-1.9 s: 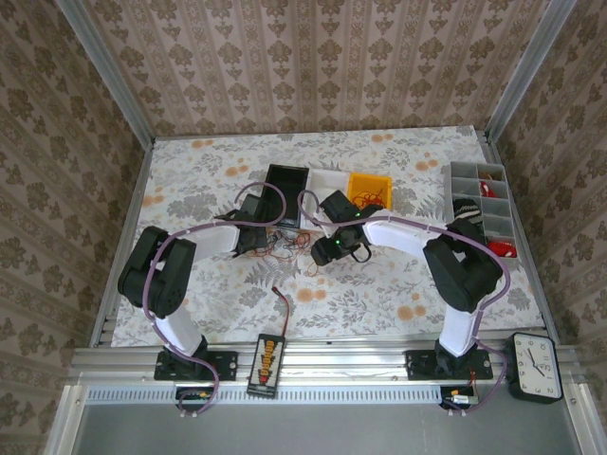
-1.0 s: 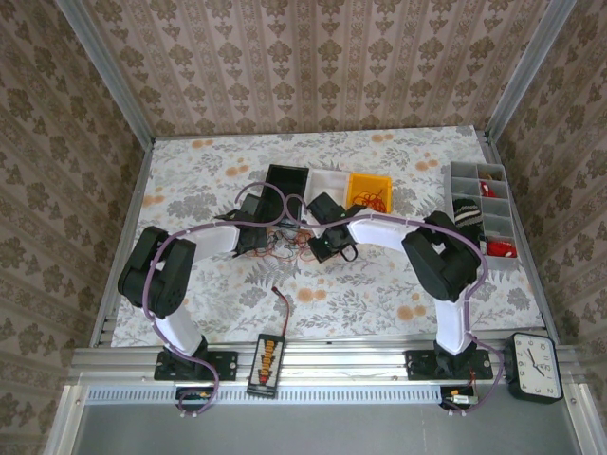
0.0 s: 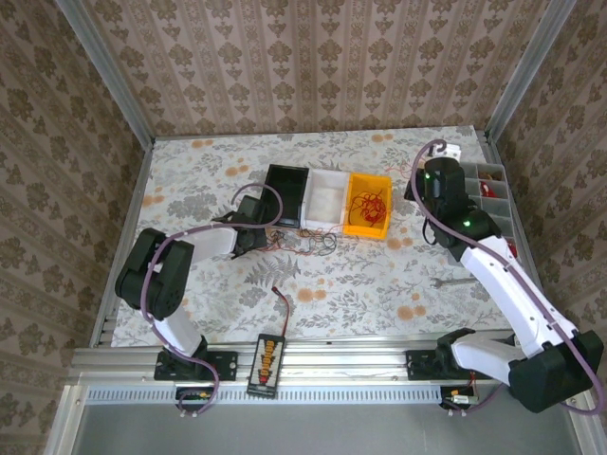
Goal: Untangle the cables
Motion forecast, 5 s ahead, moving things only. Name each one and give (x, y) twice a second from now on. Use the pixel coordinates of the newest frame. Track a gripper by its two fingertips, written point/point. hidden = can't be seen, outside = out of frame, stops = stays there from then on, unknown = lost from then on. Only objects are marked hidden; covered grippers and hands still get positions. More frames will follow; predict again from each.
thin orange cable: (358, 207) (394, 202) (414, 212) (432, 220) (392, 244) (373, 264) (375, 268) (374, 268) (373, 268) (362, 269) (358, 269)
thin orange cable: (283, 244) (282, 242) (258, 247) (252, 254) (256, 249) (259, 247) (264, 251) stops
thin black cable: (302, 241) (290, 233) (288, 237) (280, 248) (298, 251) (308, 253) (315, 257) (313, 258) (311, 260) (308, 260) (306, 258)
thin black cable: (319, 242) (330, 227) (334, 228) (330, 244) (332, 255) (334, 262) (336, 264) (335, 263) (335, 263) stops
robot's left gripper: (250, 239)/(250, 239) (246, 239)/(246, 239) (218, 247)/(218, 247) (191, 255)/(191, 254) (202, 246)/(202, 246) (235, 232)/(253, 228) (301, 230)/(318, 239) (318, 250)/(327, 258) (321, 252)/(321, 252) (320, 251)/(320, 251) (317, 248)/(318, 248)
robot's right gripper: (424, 171)/(425, 172) (507, 155)/(509, 156) (547, 177)/(549, 178) (549, 187)/(551, 189) (494, 181)/(496, 182) (401, 222)/(404, 223) (373, 247)/(375, 247) (373, 244)/(375, 244) (376, 245)/(379, 245) (357, 284)/(366, 281) (349, 285)/(365, 276)

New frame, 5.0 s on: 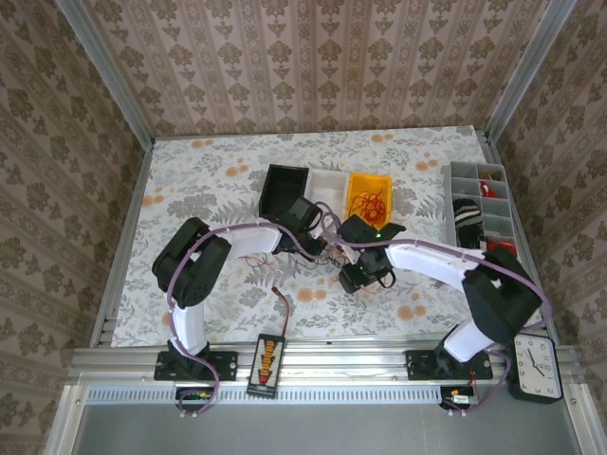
thin orange cable: (358, 269) (356, 268) (354, 266) (358, 263) (377, 261) (372, 214) (339, 162) (326, 191) (324, 200) stops
thin orange cable: (263, 254) (262, 254) (261, 253) (260, 253) (253, 254) (249, 254) stops
thin black cable: (306, 258) (304, 257) (302, 256) (297, 256) (283, 251) (275, 248) (279, 250) (285, 252) stops
thin black cable: (332, 259) (329, 256) (326, 253) (322, 248) (316, 242) (313, 238) stops
robot's left gripper: (317, 248)/(318, 248) (316, 246)/(316, 246) (314, 245)/(315, 245) (307, 245)/(308, 245) (279, 236)/(279, 236) (278, 237)/(278, 237) (277, 238)/(277, 238) (272, 228)/(281, 229) (251, 218)/(266, 218) (217, 243)/(234, 238) (231, 242)/(231, 242)
robot's right gripper: (349, 286)/(365, 277) (346, 279)/(368, 267) (343, 274)/(360, 266) (357, 264)/(358, 263) (400, 248)/(401, 248) (372, 200)/(373, 200) (338, 158)/(339, 158) (329, 180)/(330, 180) (324, 186)/(339, 186) (334, 195)/(349, 195) (327, 201)/(342, 200)

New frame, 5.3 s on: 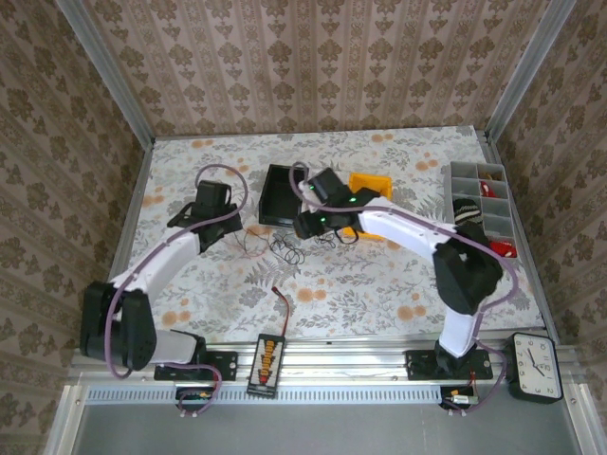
thin orange cable: (249, 243) (236, 214) (224, 185) (221, 180) (272, 184) (316, 180) (327, 196) stops
thin black cable: (285, 250) (306, 254) (327, 258) (381, 261) stops
thin black cable: (311, 239) (308, 239) (304, 240) (304, 240) (304, 240) (304, 240) (304, 240) (304, 240) (304, 240) (304, 240) (298, 238)
robot's left gripper: (228, 219)/(228, 219) (211, 198)/(212, 198) (200, 171)/(200, 171) (190, 171)/(190, 171) (261, 149)/(261, 149) (316, 151)/(316, 151) (315, 166)/(335, 168) (280, 207)/(301, 212) (275, 235)/(294, 242) (275, 242)/(290, 248) (280, 249)/(281, 249)
robot's right gripper: (298, 229)/(312, 223) (285, 257)/(294, 250) (345, 271)/(346, 270) (401, 267)/(402, 267) (397, 261)/(397, 261) stops

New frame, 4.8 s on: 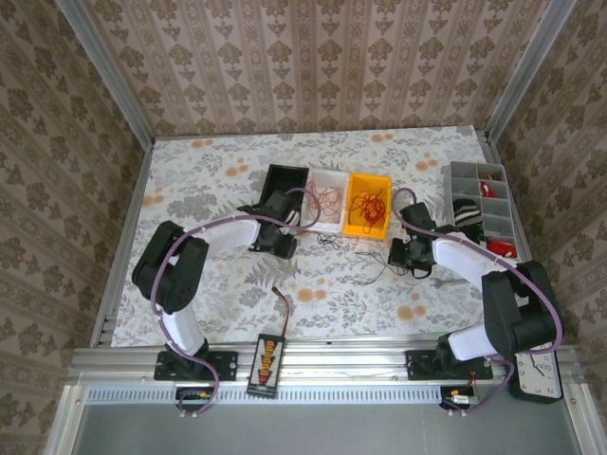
thin black cable: (381, 265) (381, 265) (381, 265) (377, 266) (372, 266) (347, 272) (329, 280) (326, 280) (328, 278) (329, 270) (307, 235)
thin black cable: (304, 240) (287, 236) (249, 161) (252, 173) (254, 185) (247, 201) (246, 205) (246, 205) (247, 206) (248, 209) (248, 213)
robot's left gripper: (276, 247)/(288, 251) (274, 225)/(274, 225) (253, 153)/(253, 153) (275, 168)/(276, 168) (246, 177)/(273, 171) (216, 211)/(241, 198) (213, 209)/(239, 196) (215, 211)/(240, 198) (216, 212)/(241, 199) (218, 215)/(243, 202) (218, 220)/(243, 207)
robot's right gripper: (396, 260)/(397, 261) (396, 260)/(397, 261) (396, 261)/(397, 261) (396, 261)/(397, 261) (388, 260)/(389, 260) (357, 250)/(358, 250) (333, 279)/(349, 273) (333, 278)/(352, 268) (335, 285)/(353, 273) (338, 278)/(348, 271) (321, 240)/(321, 239)

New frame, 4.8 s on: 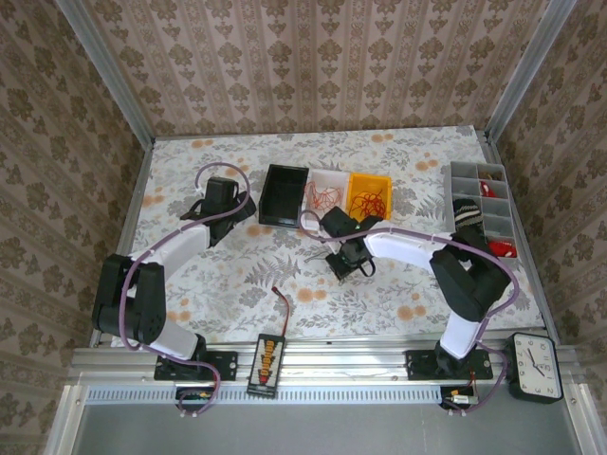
thin black cable: (330, 263) (272, 192) stops
thin black cable: (249, 210) (247, 218) (248, 216) (249, 213) (261, 197) (266, 193) (266, 189) (269, 187) (274, 187) (279, 186) (281, 196)
robot's left gripper: (220, 216)/(245, 203) (215, 227)/(240, 213) (210, 228)/(235, 214) (220, 221)/(244, 207) (241, 195)/(259, 185) (251, 194)/(264, 189) (257, 190)/(258, 190) (283, 162)/(284, 162) (273, 179)/(288, 178) (250, 156)/(277, 152) (162, 214)/(198, 203)
robot's right gripper: (340, 268)/(341, 267) (285, 196)/(286, 196) (293, 183)/(308, 180) (311, 175)/(327, 172) (326, 200)/(342, 197) (328, 197)/(343, 195) (330, 202)/(345, 200) (332, 205)/(347, 202) (336, 206)/(351, 203) (353, 202)/(369, 201) (414, 220)/(450, 223)

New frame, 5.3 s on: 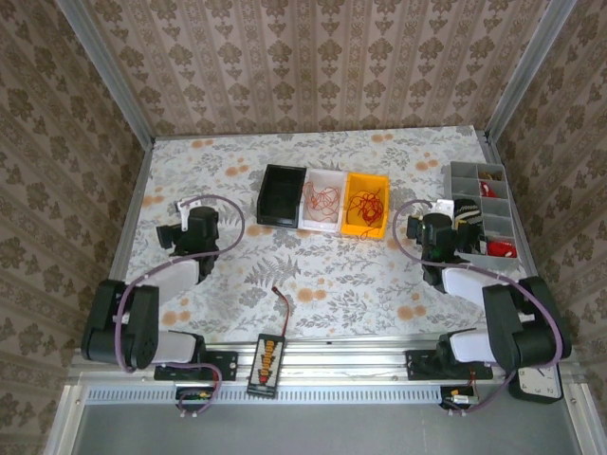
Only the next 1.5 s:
robot's left gripper: (165, 226)/(199, 219) (157, 221)/(190, 213) (174, 219)/(207, 215) (175, 215)/(208, 212)
robot's right gripper: (420, 217)/(455, 222) (412, 205)/(445, 207) (408, 206)/(441, 206) (407, 206)/(440, 207)

